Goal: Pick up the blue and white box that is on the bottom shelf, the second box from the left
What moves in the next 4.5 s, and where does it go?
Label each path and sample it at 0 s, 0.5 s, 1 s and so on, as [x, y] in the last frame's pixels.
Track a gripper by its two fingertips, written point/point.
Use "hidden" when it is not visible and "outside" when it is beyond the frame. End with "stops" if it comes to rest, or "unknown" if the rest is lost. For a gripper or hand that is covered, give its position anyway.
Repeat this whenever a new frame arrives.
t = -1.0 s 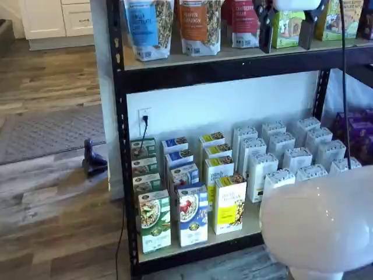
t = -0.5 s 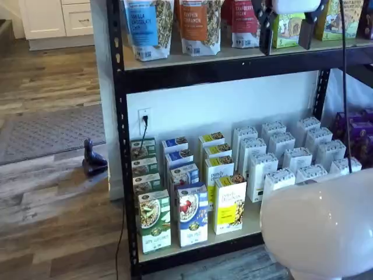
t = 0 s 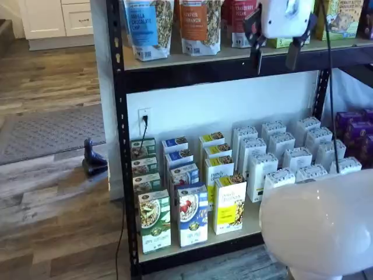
robot gripper: [257, 73]/[290, 69] [240, 104]/[273, 101] [236, 130]/[268, 125] [231, 154]/[261, 149] [225, 178]/[255, 173] [219, 188]/[247, 183] [212, 195]/[239, 189] [206, 202]/[231, 196] [202, 203]/[227, 197] [199, 204]/[223, 199]

